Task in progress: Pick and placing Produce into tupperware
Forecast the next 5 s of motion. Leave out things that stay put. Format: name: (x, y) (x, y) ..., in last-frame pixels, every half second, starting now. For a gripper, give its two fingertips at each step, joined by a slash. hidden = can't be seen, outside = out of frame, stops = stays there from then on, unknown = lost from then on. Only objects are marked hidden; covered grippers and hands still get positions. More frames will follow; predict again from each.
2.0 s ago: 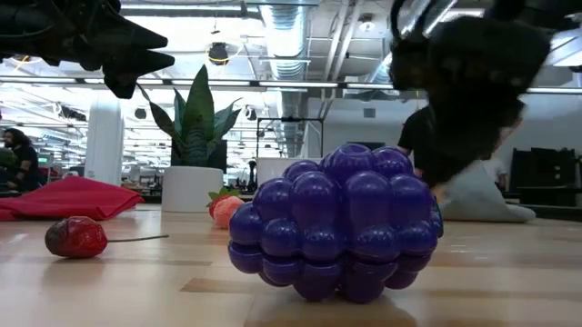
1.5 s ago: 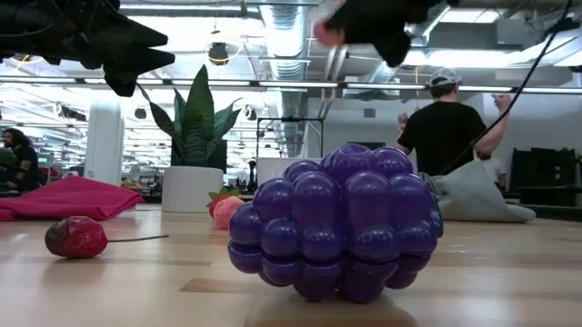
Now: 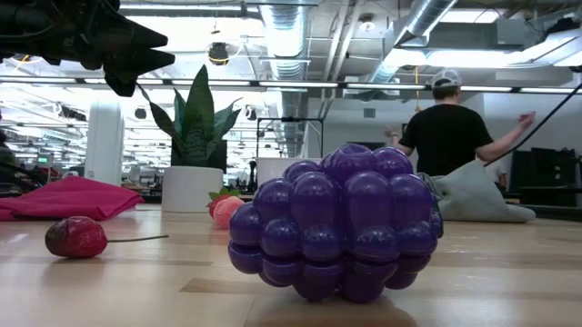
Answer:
pink toy lychee: hidden hidden hidden hidden (475, 33) (456, 65) (424, 80) (387, 92) (350, 121) (320, 144) hidden
robot's left gripper: (174, 56)/(167, 42) (174, 56)/(167, 41) (175, 55)/(168, 41) (175, 51)/(168, 36) (176, 43)/(169, 28) (176, 43)/(169, 28) (177, 43)/(170, 29) (179, 46)/(172, 32) stops
robot's right gripper: outside outside outside outside (473, 32)/(466, 43) (450, 69)/(447, 78) (428, 84)/(428, 92) (379, 91)/(382, 97) (325, 124)/(329, 131) (310, 143)/(317, 150) (309, 141)/(317, 150)

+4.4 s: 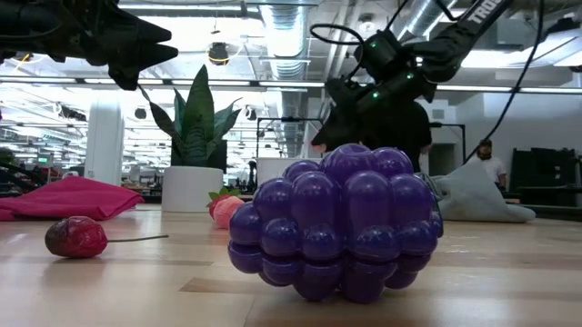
robot's right gripper: (310, 142)/(317, 149) (311, 144)/(319, 153) (313, 76)/(316, 89) (359, 10)/(358, 29) (405, 9)/(403, 57) (483, 83)/(490, 140) (568, 184)/outside outside outside outside outside

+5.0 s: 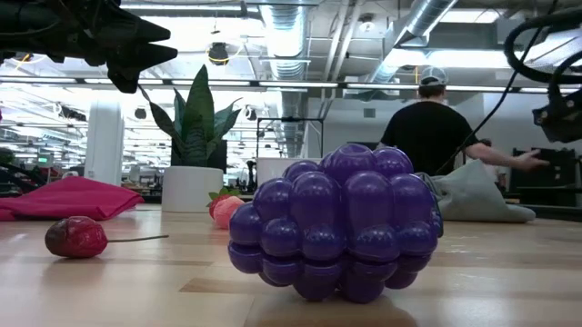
small red toy fruit: hidden hidden hidden (437, 55) hidden hidden hidden (387, 27) (354, 92) (329, 132) hidden
robot's right gripper: outside outside (483, 136)/(490, 146) (428, 17)/(429, 31) outside outside (423, 3)/(426, 8) (374, 31)/(377, 35) (343, 100)/(348, 106) (317, 133)/(322, 140) (313, 161)/(322, 166)

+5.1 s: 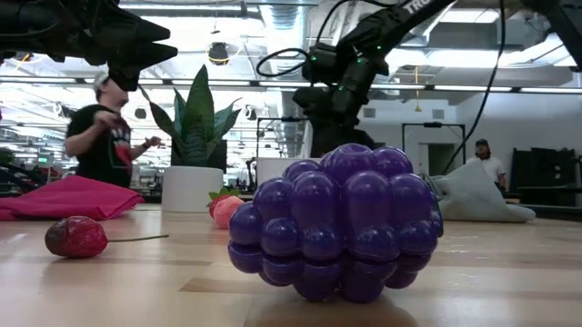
robot's right gripper: (311, 160)/(320, 166) (306, 158)/(319, 166) (311, 146)/(325, 158) (322, 58)/(331, 77) outside outside outside outside outside outside/(475, 9) outside/(486, 8)

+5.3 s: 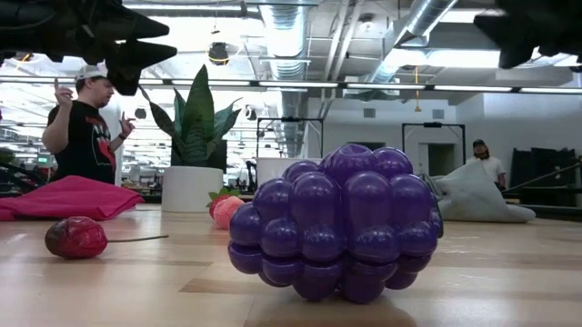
robot's left gripper: (176, 49)/(169, 31) (190, 71)/(186, 56) (216, 109)/(209, 99) (215, 160)/(207, 164) (212, 190)/(204, 198) (216, 193)/(210, 200) (217, 197)/(213, 200) (216, 198)/(215, 198) (218, 196)/(214, 199) (223, 194)/(221, 196) (236, 178)/(236, 178)
robot's right gripper: (493, 6)/(473, 23) (462, 68)/(457, 83) (463, 67)/(457, 83) (463, 68)/(457, 85) (465, 68)/(458, 86) (465, 69)/(457, 86) (465, 69)/(457, 86) (465, 69)/(457, 86) (465, 72)/(457, 89) stops

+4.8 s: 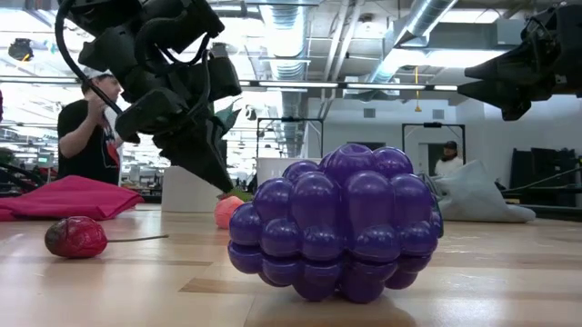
red strawberry with green leaves: (235, 205) (225, 207) (221, 207) (221, 207) (221, 207) (221, 207) (223, 207) (229, 203) (256, 151) (311, 33) hidden
robot's left gripper: (230, 188)/(230, 188) (240, 164)/(240, 164) (209, 181)/(205, 182) (203, 185)/(187, 191) (208, 192)/(193, 201) (213, 190)/(198, 198) (215, 213)/(200, 222) (218, 197)/(217, 197) (225, 178)/(225, 178) (281, 36)/(281, 36) outside

